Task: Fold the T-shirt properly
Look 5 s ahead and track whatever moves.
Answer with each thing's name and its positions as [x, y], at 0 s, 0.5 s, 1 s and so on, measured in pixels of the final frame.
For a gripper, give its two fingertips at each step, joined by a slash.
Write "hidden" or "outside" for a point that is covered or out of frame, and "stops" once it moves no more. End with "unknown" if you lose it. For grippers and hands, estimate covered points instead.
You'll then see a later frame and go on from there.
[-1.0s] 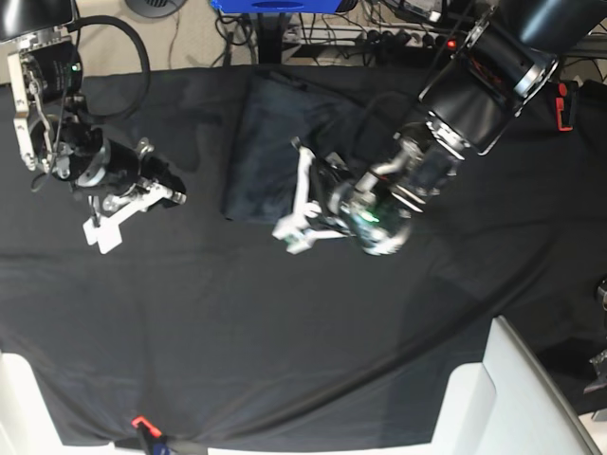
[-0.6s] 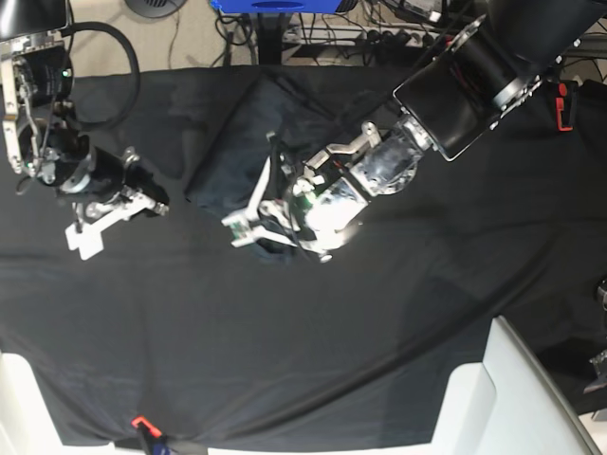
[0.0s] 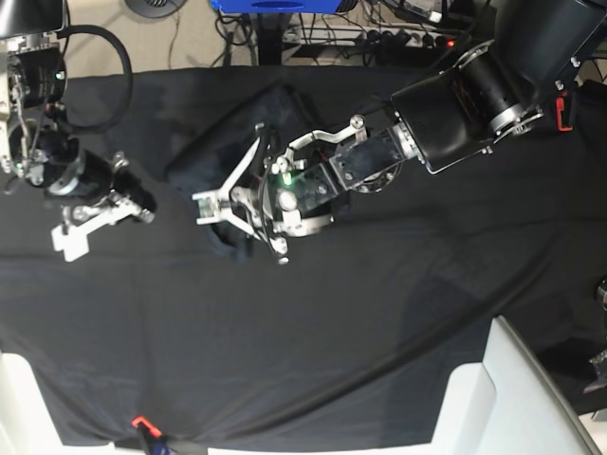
dark navy T-shirt: [256, 173] [248, 174] [246, 177] [244, 178] [242, 179] stops
robot's left gripper: [252, 197]/[252, 193] [243, 204]/[243, 200] [245, 209]/[245, 205] [235, 213]/[234, 210] [226, 206]/[226, 203] [221, 207]/[220, 203] [232, 234]/[227, 203] [236, 274]/[227, 218] [240, 303]/[222, 242] [272, 204]/[272, 204] [270, 167]/[270, 167]
robot's right gripper: [144, 222]/[142, 221] [131, 216]/[130, 214] [136, 201]/[135, 199] [151, 170]/[150, 169] [171, 153]/[170, 151] [171, 149]/[170, 148] [171, 150]/[170, 149] [172, 150]/[171, 148] [172, 148]/[171, 147] [136, 154]/[135, 153] [196, 166]/[195, 165]

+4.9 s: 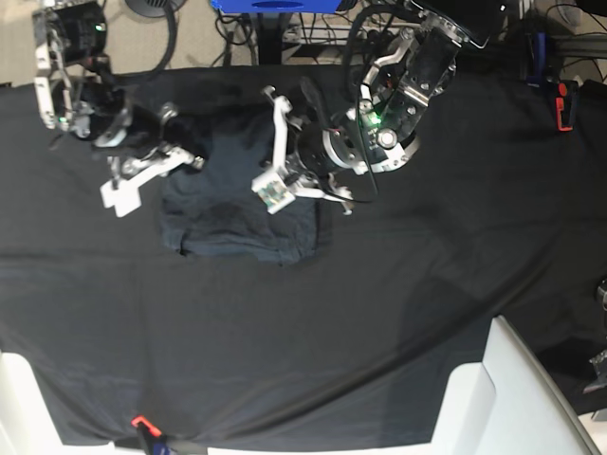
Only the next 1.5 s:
robot's left gripper: [267, 170]/[267, 170] [282, 145]/[282, 145] [361, 180]/[361, 179] [433, 62]/[433, 62]
robot's right gripper: [197, 171]/[195, 170] [189, 142]/[188, 141] [189, 179]/[187, 178] [111, 135]/[110, 134]

